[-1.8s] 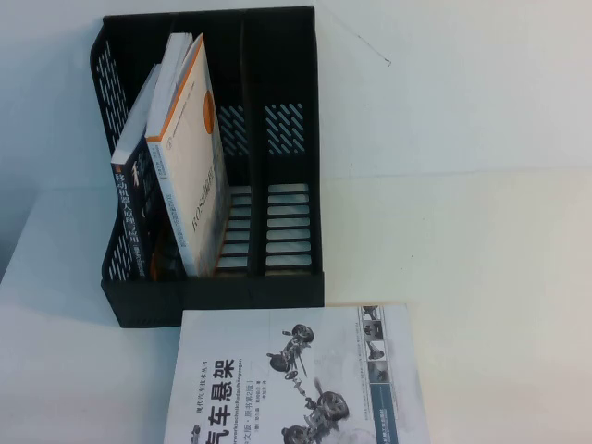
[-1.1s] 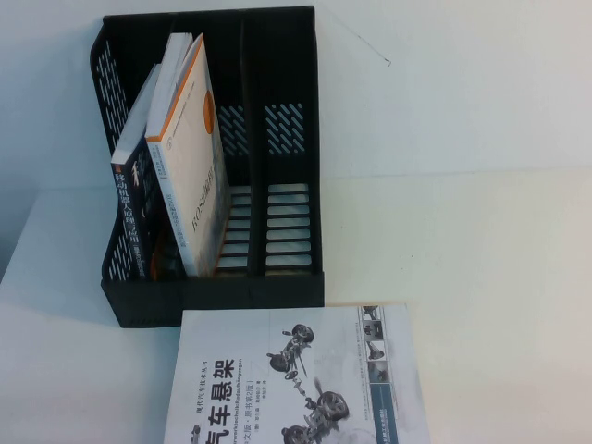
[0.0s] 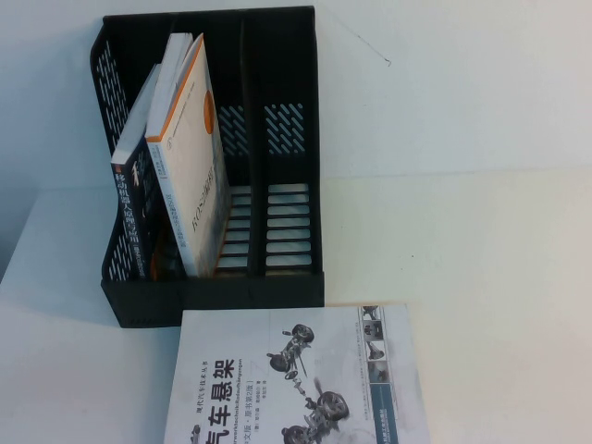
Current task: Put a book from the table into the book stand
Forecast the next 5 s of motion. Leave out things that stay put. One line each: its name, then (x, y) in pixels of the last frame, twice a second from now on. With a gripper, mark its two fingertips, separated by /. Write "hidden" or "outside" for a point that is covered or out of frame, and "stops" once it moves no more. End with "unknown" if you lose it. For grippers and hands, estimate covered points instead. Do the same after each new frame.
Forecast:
white book with car suspension cover: (292, 393) (292, 393) (292, 393) (292, 393) (292, 393) (287, 394) (270, 395) (251, 395) stops
robot's left gripper: outside outside outside (51, 394)/(51, 394) (114, 384)/(114, 384) (117, 391)/(117, 391) (117, 393)/(117, 393) (78, 397)/(78, 397) (148, 383)/(148, 383) (118, 367)/(134, 347) (126, 393)/(147, 353)
robot's right gripper: outside outside outside outside (488, 397)/(489, 397) (436, 392)/(437, 392) (381, 385)/(382, 385) (409, 347)/(409, 346) (507, 318)/(508, 318) outside outside

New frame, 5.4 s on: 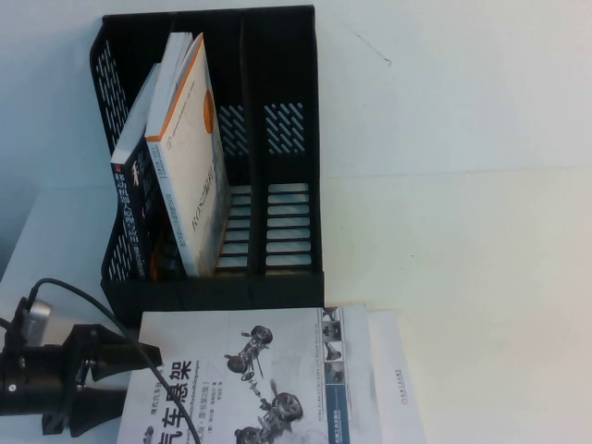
white book with car suspension cover: (251, 395) (258, 394) (251, 385) (215, 355) (184, 295) (187, 212) (191, 130) (191, 78) (187, 73) (201, 87) (229, 116)
robot's left gripper: (150, 401)/(172, 363) (162, 397)/(173, 379) (163, 387)/(169, 377) (135, 311)/(140, 305) (91, 191)/(98, 185) outside outside outside outside outside outside

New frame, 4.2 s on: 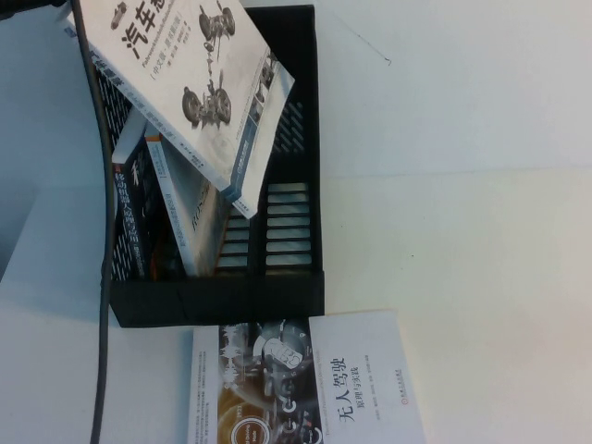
white book with car suspension cover: (185, 70) (212, 99) (240, 127) (258, 147) (262, 151) stops
robot's left gripper: outside outside (248, 13)/(258, 7) (236, 16)/(274, 5) outside outside outside outside outside outside outside

